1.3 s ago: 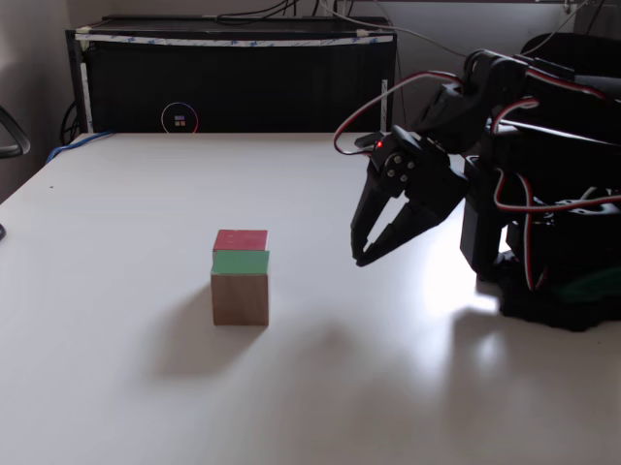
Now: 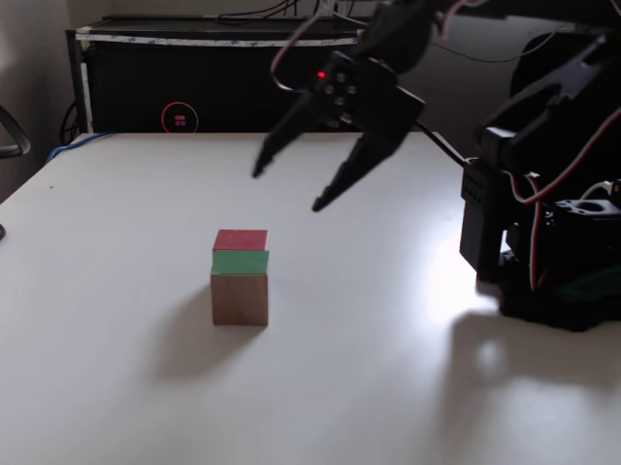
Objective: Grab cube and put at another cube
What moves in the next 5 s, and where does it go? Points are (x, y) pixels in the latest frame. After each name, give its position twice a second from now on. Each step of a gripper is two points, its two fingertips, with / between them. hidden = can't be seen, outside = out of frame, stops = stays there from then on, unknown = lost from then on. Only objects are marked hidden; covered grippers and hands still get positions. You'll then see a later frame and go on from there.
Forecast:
wooden cube with green top: (241, 288) (241, 288) (241, 288) (241, 288) (244, 285) (245, 228) (243, 177) (244, 184) (244, 197) (243, 204) (243, 210)
gripper: (310, 213)/(259, 186) (290, 223)/(209, 201) (300, 264)/(215, 259) (287, 282)/(204, 279) (274, 294)/(223, 292) (261, 246)/(212, 235) (270, 179)/(223, 163) (271, 197)/(226, 186) (269, 210)/(225, 202) (268, 215)/(224, 207) (271, 210)/(209, 202)

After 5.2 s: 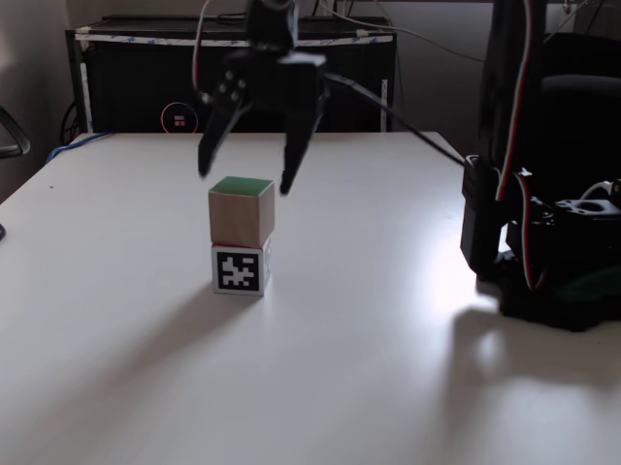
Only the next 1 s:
gripper: (279, 195)/(210, 187) (350, 80)/(289, 9) (354, 211)/(307, 173)

